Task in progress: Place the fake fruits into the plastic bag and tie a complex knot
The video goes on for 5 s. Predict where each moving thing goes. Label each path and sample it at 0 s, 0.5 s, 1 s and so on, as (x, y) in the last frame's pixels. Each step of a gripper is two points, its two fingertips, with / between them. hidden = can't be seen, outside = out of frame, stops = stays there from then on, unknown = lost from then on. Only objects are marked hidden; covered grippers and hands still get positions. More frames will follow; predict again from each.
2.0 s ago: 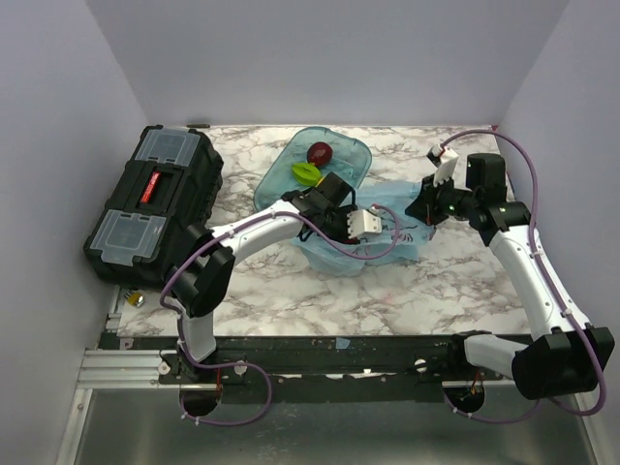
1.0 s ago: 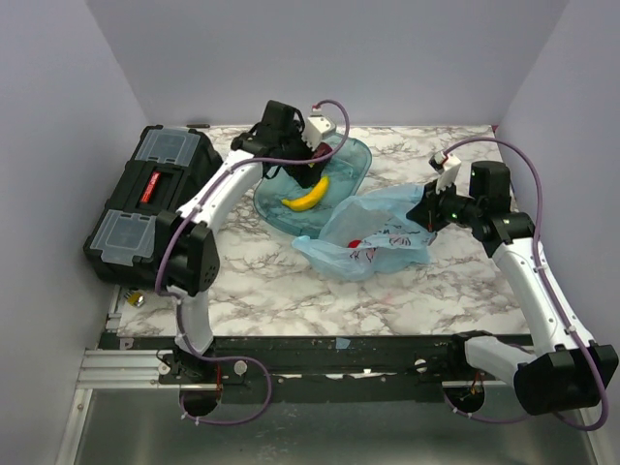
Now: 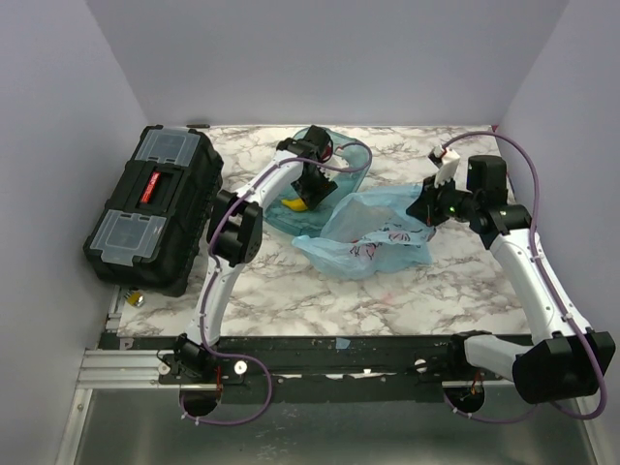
light blue printed plastic bag: (368, 234) (368, 234) (368, 234) (372, 233) (381, 232) (382, 232) (382, 233) (382, 236) stops
teal transparent tray: (312, 181) (312, 181) (312, 181) (312, 181) (312, 181) (312, 181) (306, 194) (298, 207) (296, 210) (293, 212) (292, 214)
yellow banana: (306, 198) (301, 212) (345, 134) (380, 199) (380, 222) (369, 236) (368, 240) stops
green star fruit: hidden hidden (305, 174) (305, 174) (305, 174) hidden hidden (290, 192) hidden hidden hidden
dark red apple: (319, 154) (319, 154) hidden (319, 154) (319, 154) hidden hidden (307, 177) (305, 179) stops
robot's left gripper: (302, 197)/(312, 210) (294, 215)/(298, 220) (331, 146)/(337, 153) (372, 216)/(376, 223) (361, 230)/(368, 243) (348, 181)/(362, 204) (292, 211)/(297, 215) (268, 254)/(274, 259) (282, 197)/(289, 226) (297, 189)/(290, 218) (291, 198)/(283, 224)
robot's right gripper: (408, 210)/(408, 210) (408, 209)/(408, 209) (406, 203)/(407, 202) (403, 190)/(404, 189) (402, 189)/(402, 189) (402, 189)/(403, 189) (401, 191)/(402, 191) (399, 192)/(400, 192) (395, 198)/(396, 198) stops

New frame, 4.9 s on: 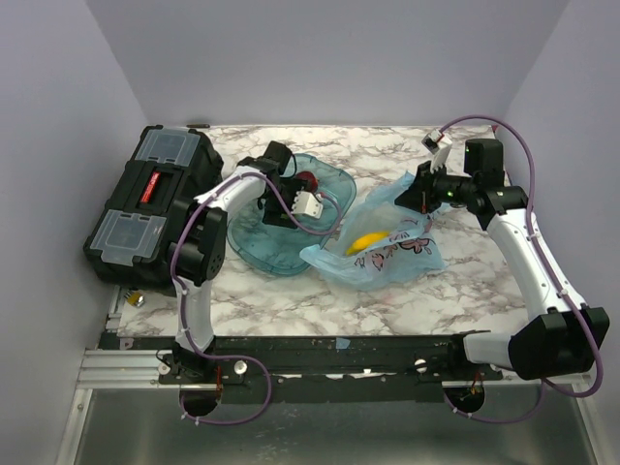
green star fruit: hidden hidden hidden (326, 193) hidden hidden (384, 232) stops
dark red apple: (303, 183) (303, 183) (303, 183) hidden hidden (303, 183) (303, 183) (303, 183) hidden hidden (323, 196)
robot's left gripper: (291, 199)/(282, 225) (290, 196)/(282, 220) (289, 203)/(285, 218) (350, 194)/(348, 214) (384, 218)/(384, 235) (383, 211)/(384, 241) (379, 191)/(376, 230) (318, 165)/(314, 200) (309, 167)/(302, 197) (307, 178)/(301, 198) (317, 172)/(314, 197)

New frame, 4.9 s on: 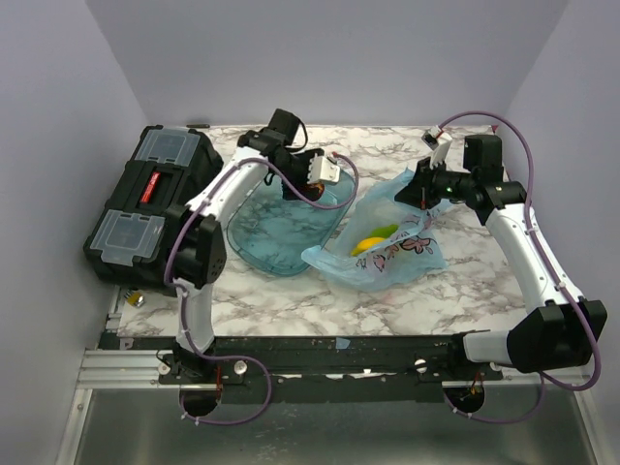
light blue printed plastic bag: (383, 237) (383, 237) (384, 237) (386, 236) (387, 235) (387, 235) (379, 232) (362, 233) (354, 235) stops
dark red apple: (312, 189) (367, 228) (380, 223) (392, 218) (399, 217) (399, 218) hidden hidden hidden hidden hidden
robot's left gripper: (312, 177)/(309, 200) (367, 211)/(360, 237) (388, 204)/(384, 236) (362, 180)/(362, 220) (300, 231)/(314, 242) (315, 247)/(325, 245) (332, 209)/(332, 209) (289, 186)/(289, 186) (286, 207)/(287, 207) (286, 206)/(286, 207) (287, 157)/(298, 176)
robot's right gripper: (396, 196)/(396, 196) (395, 197)/(395, 197) (393, 196)/(394, 196) (393, 195)/(394, 195) (393, 195)/(393, 195) (392, 197)/(393, 197) (407, 185)/(407, 185) (400, 205)/(408, 200) (404, 186)/(410, 182) (391, 172)/(404, 166) (387, 169)/(388, 168)

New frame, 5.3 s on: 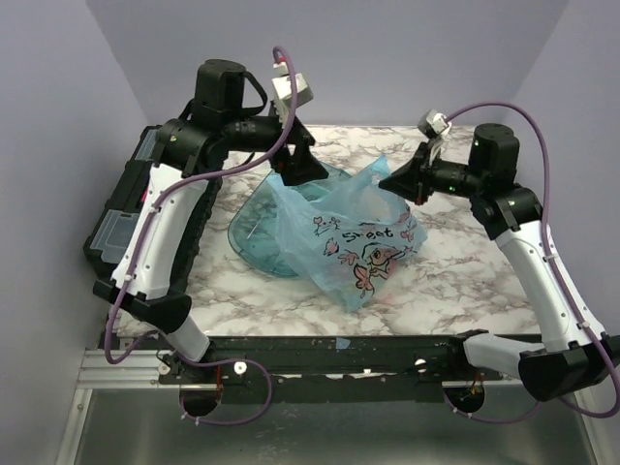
light blue printed plastic bag: (348, 235) (348, 237) (348, 237) (347, 239) (336, 246) (322, 257) (333, 253) (351, 237) (360, 238) (362, 231) (365, 216)
robot's left gripper: (315, 142)/(328, 172) (356, 169)/(371, 186) (361, 169)/(377, 181) (375, 180)/(375, 181) (362, 193)/(361, 194) (364, 192)/(363, 194) (368, 155)/(367, 156) (358, 106)/(367, 134) (283, 156)/(304, 169) (291, 178)/(313, 177) (321, 128)/(321, 128)
robot's right gripper: (379, 183)/(379, 182) (375, 188)/(375, 188) (374, 191)/(374, 191) (376, 191)/(378, 188) (378, 212)/(390, 184) (351, 215)/(353, 184) (338, 206)/(338, 204) (375, 185)/(376, 185) (380, 191)/(380, 191) (378, 192)/(379, 192) (404, 168)/(404, 168)

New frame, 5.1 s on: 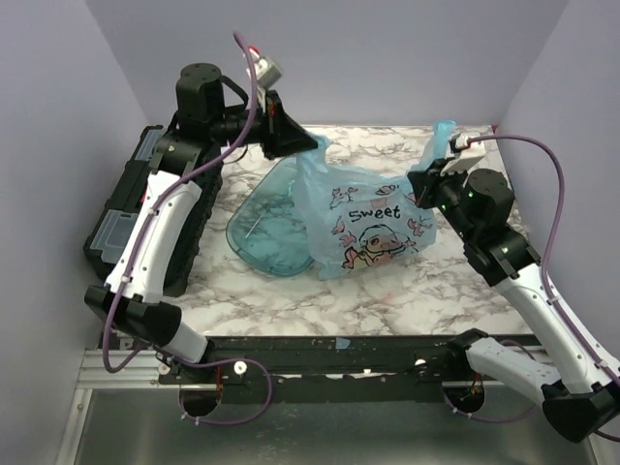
light blue printed plastic bag: (365, 213) (372, 248) (369, 254) (367, 253) (364, 251) (361, 250) (352, 250) (347, 251) stops
robot's left gripper: (318, 140)/(318, 141) (304, 283)/(304, 284) (308, 227)/(309, 248) (350, 167)/(357, 196) (388, 177)/(390, 180) (359, 190)/(358, 191) (358, 198)/(357, 199) (353, 185)/(353, 186) (352, 184)/(352, 185) (355, 183)/(355, 184) (348, 172)/(346, 185)
robot's right gripper: (410, 172)/(411, 172) (401, 228)/(402, 228) (391, 218)/(395, 214) (382, 217)/(384, 214) (380, 213)/(384, 208) (373, 215)/(390, 185) (357, 221)/(361, 193) (386, 225)/(387, 223) (386, 218)/(392, 180) (352, 224)/(353, 197) (360, 231)/(360, 230)

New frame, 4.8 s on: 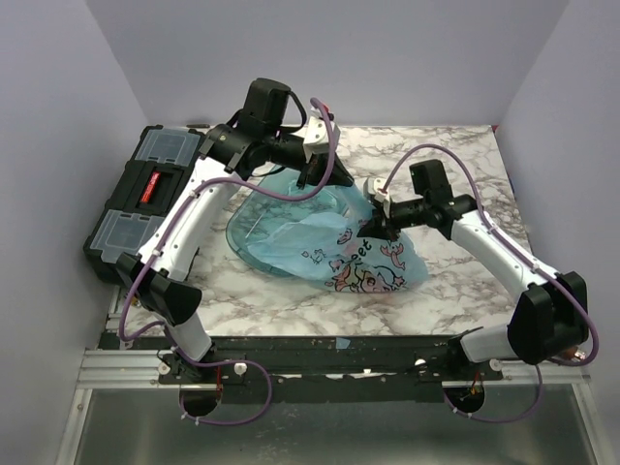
light blue printed plastic bag: (346, 248) (350, 248) (350, 249) (360, 249) (371, 250) stops
robot's left gripper: (353, 180)/(352, 181) (285, 194)/(290, 229) (269, 232)/(271, 250) (297, 227)/(297, 228) (290, 278)/(290, 279) (307, 238)/(306, 239) (317, 218)/(317, 219) (318, 211)/(318, 212) (307, 205)/(307, 206) stops
robot's right gripper: (358, 233)/(358, 233) (365, 227)/(365, 226) (366, 228)/(366, 227) (380, 226)/(380, 225) (383, 235)/(385, 233) (389, 202)/(407, 171) (323, 240)/(326, 202) (315, 246)/(316, 241) (324, 246)/(325, 242) (324, 251)/(328, 234) (337, 240)/(347, 204)

